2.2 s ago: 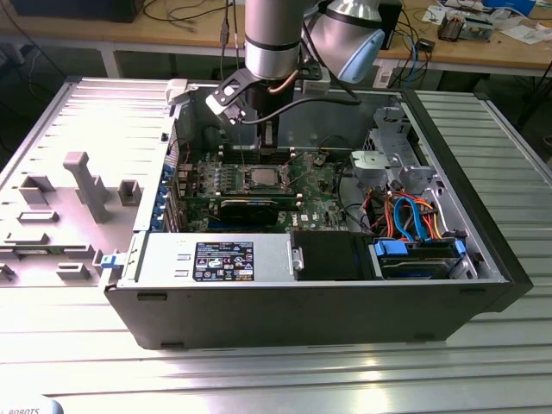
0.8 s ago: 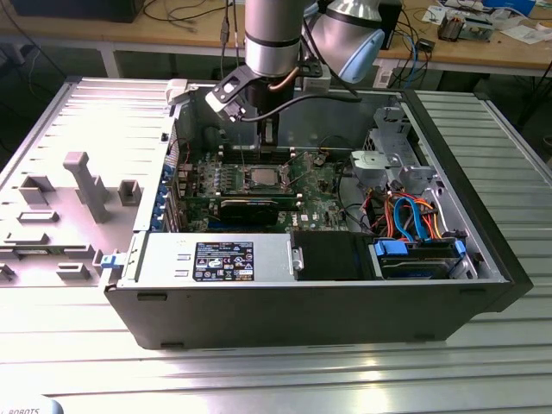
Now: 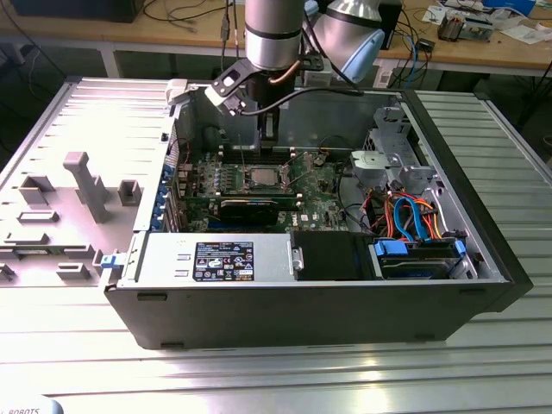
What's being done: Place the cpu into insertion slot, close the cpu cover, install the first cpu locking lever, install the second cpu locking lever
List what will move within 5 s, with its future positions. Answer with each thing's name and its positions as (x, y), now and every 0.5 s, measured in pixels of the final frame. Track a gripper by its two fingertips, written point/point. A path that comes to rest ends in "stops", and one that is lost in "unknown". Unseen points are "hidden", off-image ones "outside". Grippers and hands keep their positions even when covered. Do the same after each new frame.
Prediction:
gripper: (265, 155)/(265, 155) (266, 152)/(266, 152) (266, 152)/(266, 151) (267, 152)/(267, 151) (267, 152)/(267, 151) (268, 152)/(267, 151) (268, 152)/(268, 151) (273, 152)/(273, 152) stops

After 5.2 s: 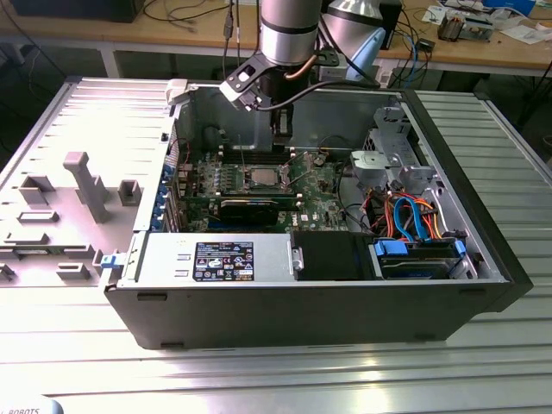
gripper: (277, 152)/(277, 152) (279, 152)/(279, 152) (280, 152)/(280, 152) (282, 152)/(282, 152) (282, 152)/(282, 152) (282, 152)/(282, 152) (284, 152)/(283, 152) (287, 152)/(287, 152) stops

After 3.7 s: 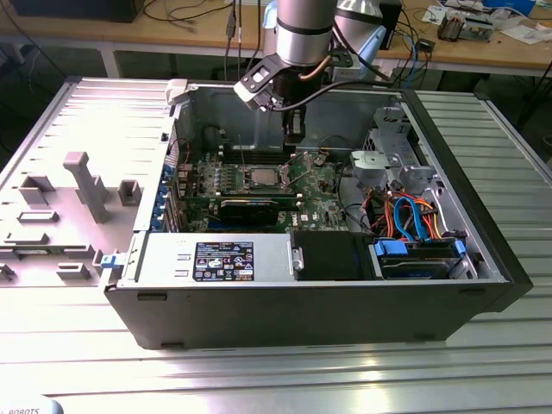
gripper: (288, 152)/(288, 152) (288, 152)/(288, 152) (288, 152)/(288, 152) (290, 152)/(290, 152) (293, 152)/(293, 152) (293, 152)/(293, 152) (294, 152)/(294, 152) (294, 152)/(294, 152) (298, 152)/(298, 152) (304, 153)/(303, 153) (306, 154)/(306, 154)

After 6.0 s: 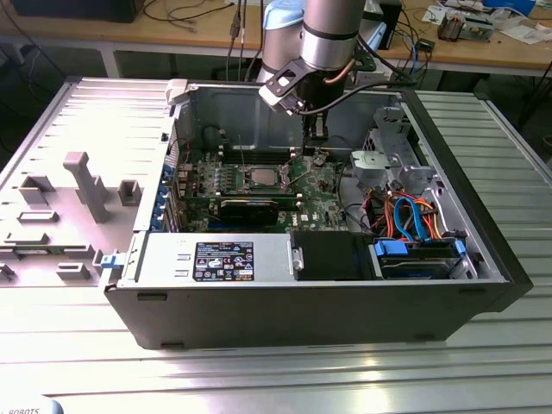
gripper: (307, 154)/(307, 154) (309, 154)/(309, 154) (317, 155)/(317, 155) (319, 159)/(319, 159) (319, 162)/(319, 162) (319, 162)/(319, 162) (317, 162)/(317, 162) (315, 162)/(315, 162) (312, 162)/(312, 161) stops

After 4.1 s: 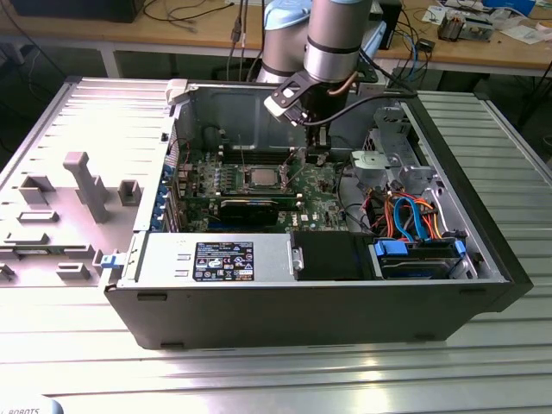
gripper: (311, 161)/(311, 161) (309, 161)/(309, 161) (309, 161)/(309, 161) (309, 161)/(309, 161) (307, 161)/(307, 161) (303, 161)/(303, 161) (303, 161)/(303, 161) stops

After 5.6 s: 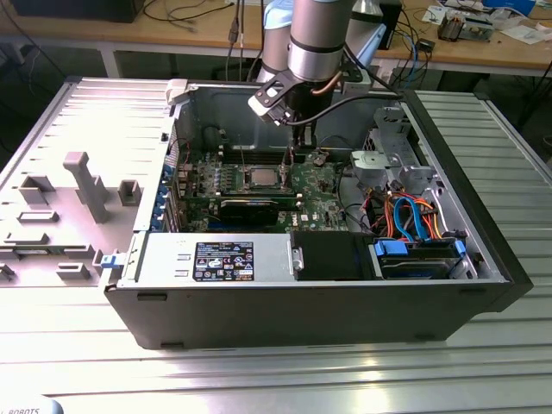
metal CPU cover frame: (286, 163) (286, 163) (285, 163) (284, 163) (284, 163) (283, 163) (283, 163) (282, 163) (277, 167) (273, 170) (268, 174)

